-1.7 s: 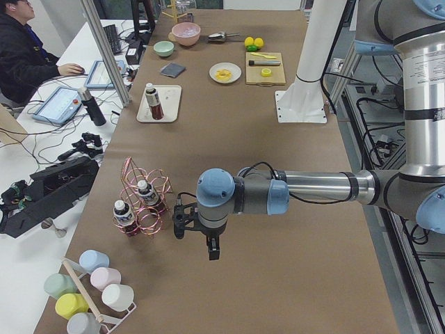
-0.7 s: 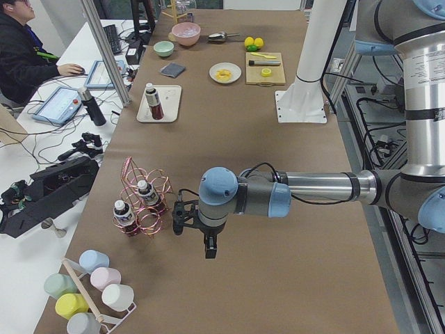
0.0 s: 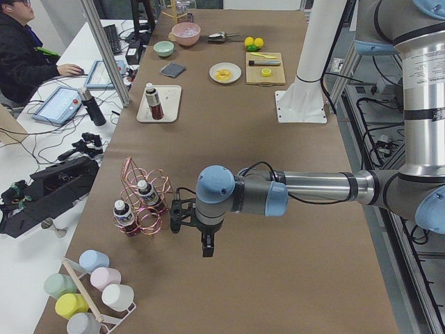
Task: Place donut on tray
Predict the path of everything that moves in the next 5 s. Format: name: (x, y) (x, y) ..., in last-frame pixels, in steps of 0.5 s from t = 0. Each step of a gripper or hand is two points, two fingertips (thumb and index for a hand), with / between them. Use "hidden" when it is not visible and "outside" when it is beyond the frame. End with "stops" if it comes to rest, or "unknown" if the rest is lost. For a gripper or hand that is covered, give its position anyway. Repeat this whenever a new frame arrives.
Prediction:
right gripper: outside outside outside outside outside outside outside outside (213, 33)/(213, 31) (216, 41)/(216, 39) (220, 54)/(220, 51)

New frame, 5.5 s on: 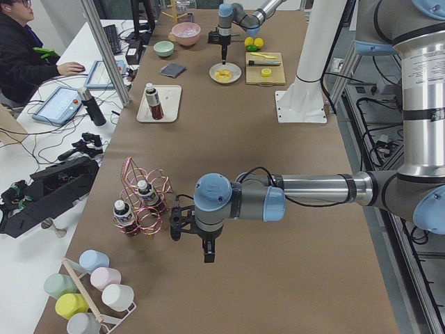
white round plate: (225, 72) (225, 73) (225, 74) (222, 74) (215, 74) (207, 74) (195, 77) (180, 82) (165, 87) (164, 91) (163, 95)
yellow donut: (223, 74) (223, 75) (223, 76) (220, 76) (212, 76) (204, 76) (191, 79) (176, 85) (161, 90) (161, 93) (161, 96)
reacher tool with green handle: (46, 52) (46, 53) (46, 53) (46, 54) hidden hidden hidden hidden (49, 57) (47, 64) (46, 71)
left gripper: (209, 263)/(209, 260) (209, 264)/(209, 261) (209, 264)/(209, 261) (209, 265)/(209, 262) (208, 265)/(208, 262) (207, 265)/(207, 262) (205, 264)/(205, 261) (202, 262)/(202, 259) (199, 260)/(199, 257) stops
right gripper: (224, 65)/(224, 62) (223, 66)/(223, 63) (222, 67)/(223, 65) (220, 67)/(221, 66) (214, 66)/(215, 65) (209, 66)/(210, 64) (198, 68)/(199, 67) (185, 73)/(185, 71) (171, 77)/(172, 76) (168, 80)/(170, 78) (166, 82)/(168, 80)
hand on the left: (78, 65)/(86, 68) (78, 65)/(86, 68) (78, 65)/(86, 68) (81, 61)/(89, 63) (91, 48)/(98, 49) (100, 34)/(107, 35) (105, 29)/(111, 29) (106, 28)/(112, 28) (108, 27)/(113, 27) (77, 51)/(81, 52) (46, 75)/(49, 77)

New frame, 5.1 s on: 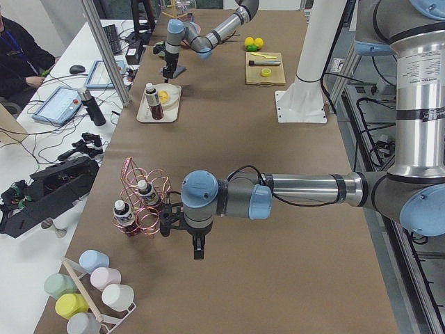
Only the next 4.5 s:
reacher tool with green handle: (46, 72) (48, 58) (50, 44) (48, 35) (45, 31) (40, 30) (36, 29) (42, 31) (35, 30) (15, 25)
right gripper: (165, 83)/(168, 80) (170, 72)/(174, 68) (175, 61)/(181, 56) (190, 43)/(194, 39) (201, 29)/(203, 26) (207, 19)/(209, 16) (212, 10)/(213, 8) outside outside outside
hand on the left: (42, 78)/(45, 81) (39, 77)/(43, 79) (36, 76)/(41, 78) (42, 72)/(46, 74) (45, 69)/(49, 72) (44, 66)/(47, 70) (42, 64)/(46, 69) (38, 63)/(43, 67) (33, 60)/(38, 62) (26, 55)/(32, 54)
hand on the right: (56, 59)/(60, 60) (52, 55)/(53, 57) (48, 51)/(46, 55) (46, 44)/(44, 48) (44, 44)/(43, 48) (42, 51)/(42, 55) (40, 56)/(42, 61) outside outside outside

